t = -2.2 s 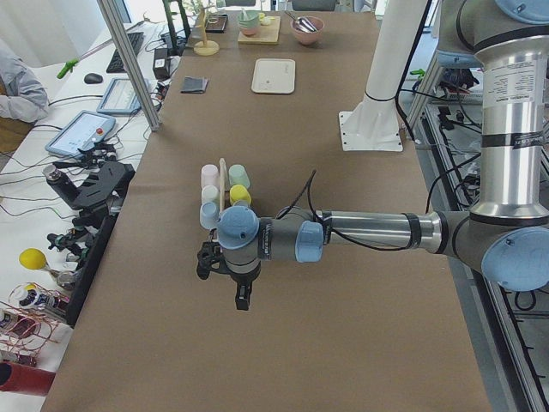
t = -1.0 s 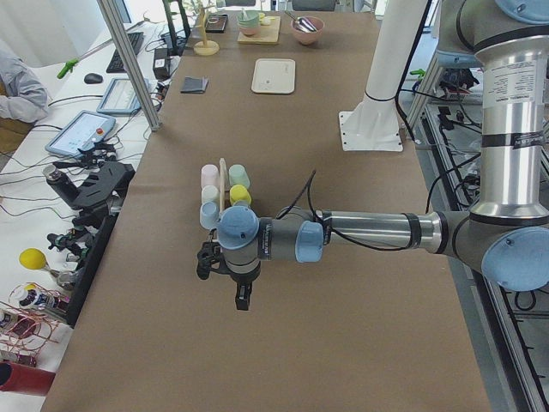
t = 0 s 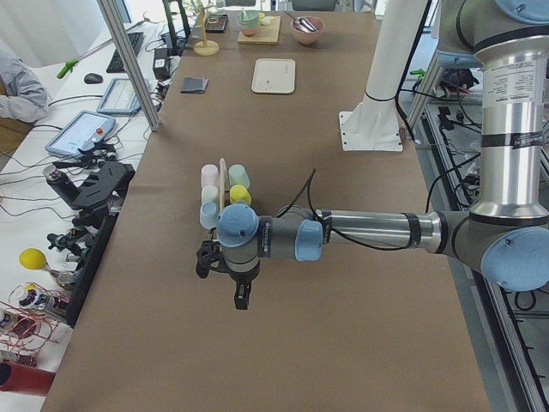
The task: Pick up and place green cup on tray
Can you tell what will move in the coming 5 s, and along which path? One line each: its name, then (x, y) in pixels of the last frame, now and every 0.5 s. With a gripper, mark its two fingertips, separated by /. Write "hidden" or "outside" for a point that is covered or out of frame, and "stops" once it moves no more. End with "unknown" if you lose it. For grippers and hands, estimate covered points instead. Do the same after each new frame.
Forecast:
robot's left gripper: (245, 302)/(250, 271) (253, 296)/(259, 265) (250, 266)/(261, 240) (247, 229)/(264, 213) (251, 192)/(271, 184) (263, 172)/(285, 169) (255, 159)/(278, 166) (244, 166)/(266, 175) (236, 163)/(258, 173) (230, 162)/(252, 171) (233, 160)/(254, 170)
robot's right gripper: (275, 6)/outside (275, 5)/outside (275, 5)/outside (272, 9)/(274, 3) (268, 25)/(270, 19) (271, 40)/(272, 33) (274, 48)/(273, 41) (272, 51)/(272, 44) (270, 53)/(271, 45) (270, 54)/(271, 47) (271, 58)/(272, 50)

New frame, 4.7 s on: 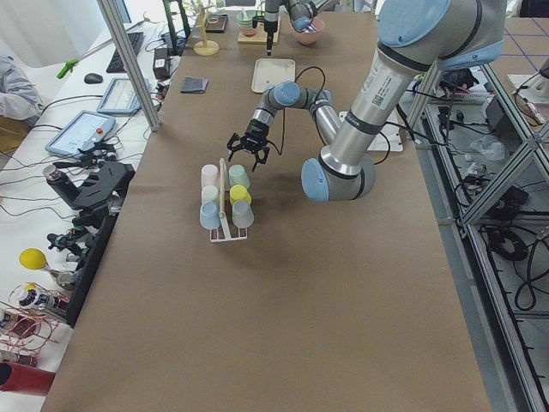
green cup: (239, 177) (239, 177) (239, 177) (239, 177) (238, 177) (237, 176) (234, 178) (233, 176) (234, 174) (234, 171) (235, 167)
cream tray: (274, 76) (274, 76) (274, 76) (274, 76) (273, 76) (272, 76) (268, 71) (257, 70) (252, 82) (247, 97) (245, 109)
robot's left gripper: (230, 162)/(252, 171) (234, 161)/(254, 171) (234, 168)/(253, 178) (231, 174)/(249, 184) (229, 176)/(246, 186) (226, 177)/(243, 187) (222, 180)/(239, 190) (222, 180)/(237, 189) (222, 177)/(237, 185) (222, 172)/(237, 181) (224, 172)/(238, 180)
robot's right gripper: (270, 56)/(271, 48) (272, 58)/(273, 51) (275, 62)/(276, 55) (276, 62)/(276, 59) (276, 62)/(276, 61) (276, 62)/(276, 61) (269, 54)/(269, 54) (261, 53)/(261, 53) (254, 68)/(254, 68) (249, 81)/(249, 81) (249, 91)/(249, 91)

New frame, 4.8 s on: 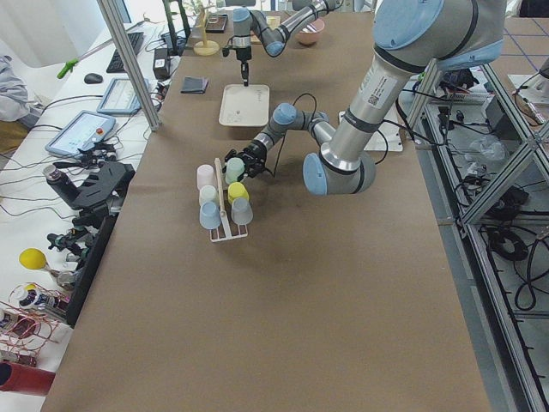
green cup: (234, 170) (236, 162) (239, 152) (244, 142) (244, 135) (243, 129) (242, 121) (240, 110) (238, 99) (239, 103) (242, 111)
cream tray: (244, 106) (247, 115) (247, 122) (246, 124) (247, 126) stops
robot's left gripper: (224, 172)/(237, 180) (224, 168)/(238, 176) (227, 151)/(242, 158) (233, 143)/(249, 152) (238, 142)/(254, 150) (236, 138)/(248, 139) (230, 125)/(240, 123) (224, 109)/(235, 103) (229, 103)/(239, 96) (233, 111)/(241, 103) (237, 121)/(242, 112)
robot's right gripper: (247, 87)/(247, 87) (252, 97)/(252, 97) (254, 102)/(254, 102) (254, 104)/(254, 104) (253, 105)/(253, 104) (246, 99)/(249, 94) (236, 67)/(239, 61) (250, 34)/(249, 25) (266, 11)/(264, 1) (275, 7)/outside (276, 8)/outside

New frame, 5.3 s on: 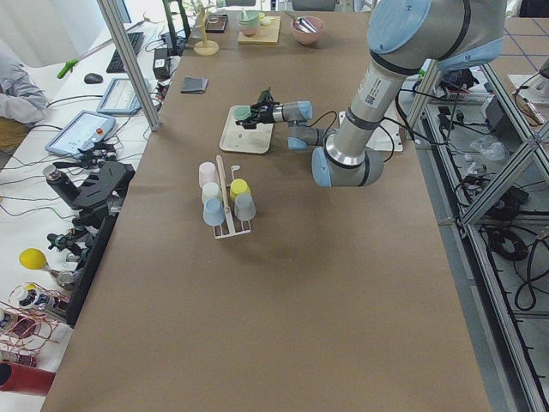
robot's left gripper: (236, 123)/(241, 114) (234, 121)/(238, 112) (230, 124)/(234, 116) (228, 125)/(232, 116) (229, 125)/(233, 117) (231, 127)/(235, 118) (234, 128)/(240, 117) (239, 126)/(246, 114) (244, 124)/(253, 114) (246, 118)/(257, 109) (249, 121)/(260, 113)

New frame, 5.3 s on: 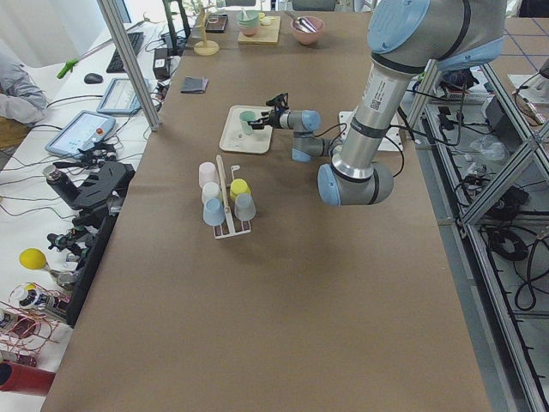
robot's left gripper: (249, 122)/(261, 114) (239, 121)/(253, 113) (230, 117)/(244, 110) (212, 140)/(225, 129) (195, 178)/(205, 158) (206, 229)/(212, 203) (233, 269)/(238, 239) (248, 291)/(252, 259) (247, 296)/(251, 264) stops

